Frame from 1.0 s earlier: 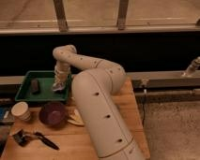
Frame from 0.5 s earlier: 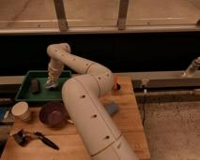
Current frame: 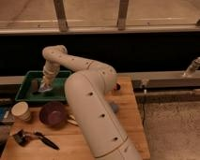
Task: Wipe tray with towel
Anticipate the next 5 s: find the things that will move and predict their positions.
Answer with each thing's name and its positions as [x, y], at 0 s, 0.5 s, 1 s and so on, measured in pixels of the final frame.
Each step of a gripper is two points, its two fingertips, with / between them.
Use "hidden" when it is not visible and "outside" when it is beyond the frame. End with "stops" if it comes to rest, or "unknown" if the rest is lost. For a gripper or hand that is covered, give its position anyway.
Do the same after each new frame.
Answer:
small grey towel: [45, 88] [51, 86] [57, 84] [54, 82] [48, 86] [48, 92] [54, 87] [53, 81] [40, 84] [43, 90] [50, 88]
robot's right gripper: [48, 85]/[49, 84] [56, 89]/[56, 89] [62, 82]/[63, 82] [57, 78]/[58, 78] [48, 84]/[49, 83] [48, 90]/[49, 89] [56, 85]/[57, 84] [56, 77]/[56, 77] [43, 81]/[44, 80] [42, 89]/[43, 88] [53, 85]/[54, 84]

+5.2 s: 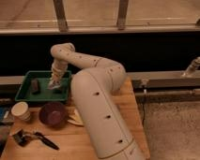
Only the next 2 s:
small grey towel: [54, 85] [51, 86] [48, 88] [55, 88] [59, 83]
robot's right gripper: [56, 82]/[57, 81] [52, 80]/[53, 79] [50, 86]/[50, 85] [58, 85]/[59, 84] [59, 79]/[60, 78]

